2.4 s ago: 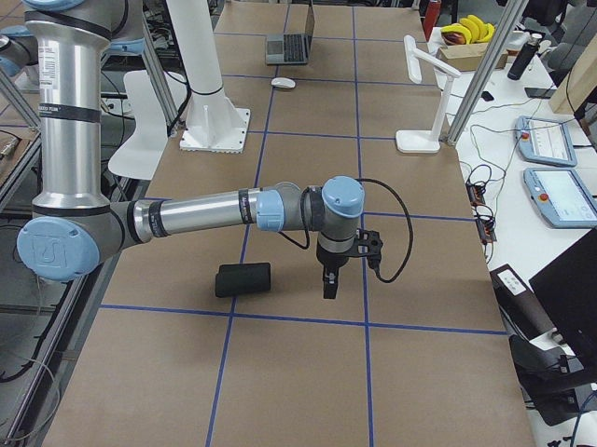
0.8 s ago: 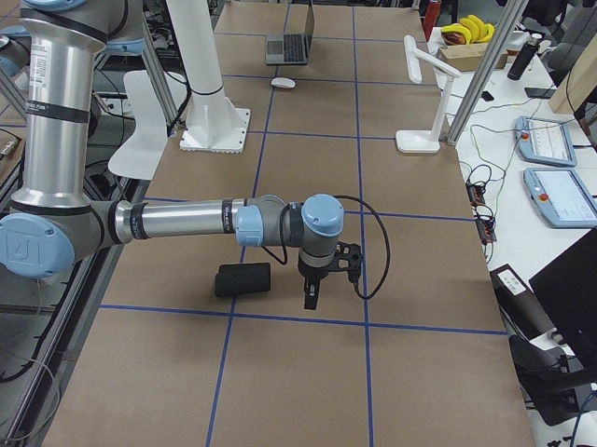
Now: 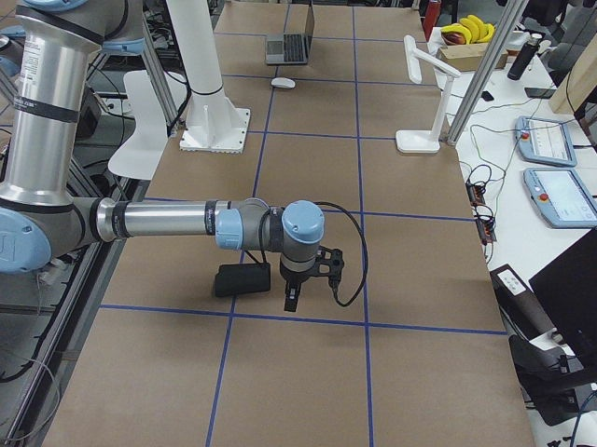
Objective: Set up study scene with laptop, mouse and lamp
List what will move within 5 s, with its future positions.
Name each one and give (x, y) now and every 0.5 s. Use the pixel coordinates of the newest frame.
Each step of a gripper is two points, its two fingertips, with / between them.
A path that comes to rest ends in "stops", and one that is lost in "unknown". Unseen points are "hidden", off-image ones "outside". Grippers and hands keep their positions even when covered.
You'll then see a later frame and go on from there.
grey laptop: (293, 44) (293, 44) (293, 44) (293, 44) (297, 45) (301, 46) (309, 50) (322, 61) (329, 76) (335, 93) (343, 108)
robot's left gripper: outside outside/(327, 0) (310, 7)/(326, 10) (306, 14)/(322, 18) (303, 17)/(316, 20) (313, 21)/(314, 22) (327, 24)/(328, 25) (343, 26)/(344, 26) (352, 40)/(353, 40) (357, 58)/(358, 59) (366, 75)/(367, 75)
robot's right gripper: (293, 276)/(289, 307) (286, 273)/(280, 304) (283, 272)/(276, 303) (282, 271)/(275, 301) (280, 269)/(273, 299) stops

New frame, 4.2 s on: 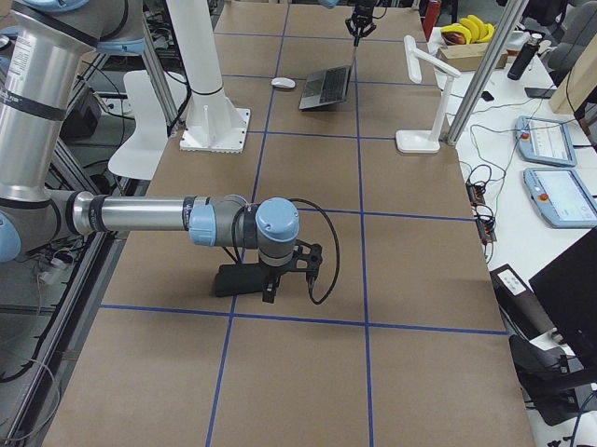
grey laptop: (331, 85) (339, 100) (347, 115) (351, 124) stops
robot's left gripper: (354, 49)/(355, 49) (360, 66)/(361, 66) (371, 83)/(372, 83) (373, 98)/(374, 98) (368, 105)/(370, 105) (363, 95)/(375, 95) (345, 66)/(364, 68) (338, 51)/(351, 56) (335, 39)/(340, 48) (339, 23)/(340, 33) (339, 9)/(336, 18)
robot's right gripper: (278, 266)/(271, 297) (278, 266)/(271, 297) (278, 266)/(271, 297) (278, 267)/(271, 297) (279, 267)/(272, 298) (280, 267)/(272, 298) (282, 264)/(276, 295) (288, 261)/(282, 292) (285, 271)/(277, 301) (279, 281)/(270, 311) (278, 273)/(271, 302)

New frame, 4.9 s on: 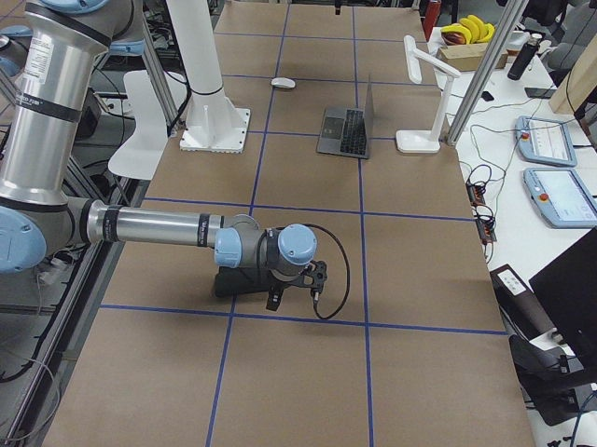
robot's left gripper: (339, 10)/(337, 20) (338, 4)/(334, 14) (338, 0)/(334, 10) outside/(333, 7) outside/(335, 5) outside/(335, 5) outside/(336, 5) outside/(337, 2) outside outside outside
robot's right gripper: (278, 275)/(271, 304) (275, 264)/(269, 293) (264, 282)/(260, 311) (264, 281)/(260, 309) (263, 274)/(260, 302) (262, 275)/(259, 296) (262, 279)/(262, 279) (272, 250)/(272, 251) (288, 203)/(288, 204) (313, 170)/(313, 171) (330, 158)/(330, 159)

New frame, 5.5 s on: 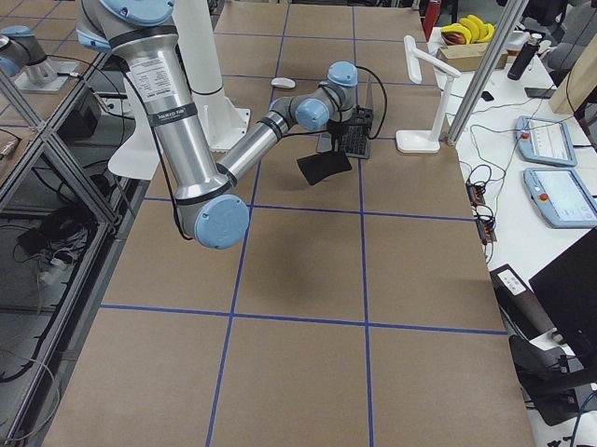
black mouse pad: (324, 167) (329, 164) (333, 167) (336, 178) stops
robot's left gripper: outside outside outside outside outside outside/(348, 2) (341, 13)/(341, 21) (329, 35)/(329, 45) (317, 54)/(315, 65) (305, 68)/(302, 79) (294, 75)/(290, 86)
robot's right gripper: (335, 157)/(335, 157) (338, 153)/(338, 153) (344, 151)/(344, 152) (347, 143)/(347, 155) (345, 148)/(346, 165) (338, 171)/(341, 188) (329, 195)/(333, 212) (321, 217)/(328, 236) (315, 236)/(324, 256) (310, 253)/(320, 274) (308, 259)/(319, 281)

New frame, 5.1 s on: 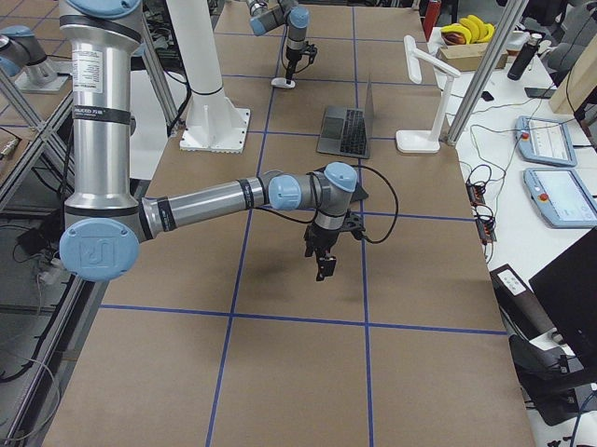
white computer mouse: (283, 83) (283, 83) (283, 83) (282, 82) (282, 81) (286, 83) (292, 86) (298, 92) (306, 106) (314, 121) (319, 135)
robot's left gripper: (293, 76)/(288, 87) (286, 80)/(281, 91) (285, 79)/(280, 90) (283, 82)/(280, 90) (283, 82)/(280, 90) (285, 82)/(282, 89) (292, 85)/(290, 92) (296, 91)/(295, 98) (302, 104)/(302, 112) (313, 124)/(315, 132) (326, 141)/(329, 149)
robot's right gripper: (308, 259)/(319, 281) (308, 259)/(319, 281) (309, 259)/(320, 281) (309, 259)/(320, 281) (310, 259)/(320, 281) (310, 260)/(320, 282) (308, 273)/(319, 296) (308, 293)/(320, 320) stops

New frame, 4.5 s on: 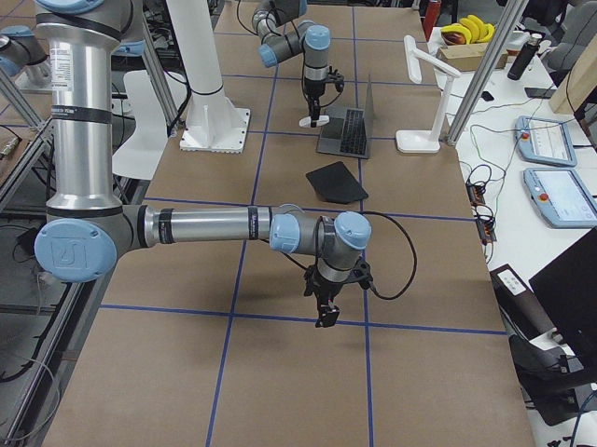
white computer mouse: (314, 121) (320, 135) (325, 149) (327, 159) (325, 165) (324, 171) stops
robot's left gripper: (313, 125)/(315, 133) (326, 141)/(329, 149) (331, 150)/(334, 158) (321, 161)/(325, 168) (317, 161)/(322, 171) (320, 148)/(324, 159) (322, 95)/(324, 105) (327, 60)/(326, 71) (343, 31)/(340, 42) (351, 10)/(347, 21) outside/(354, 6)
robot's right gripper: (307, 297)/(319, 326) (307, 296)/(318, 324) (306, 296)/(317, 324) (306, 295)/(316, 323) (306, 295)/(316, 323) (310, 292)/(321, 320) (322, 289)/(334, 318) (338, 282)/(344, 312) (343, 278)/(347, 308) (346, 276)/(350, 306) (348, 274)/(353, 303)

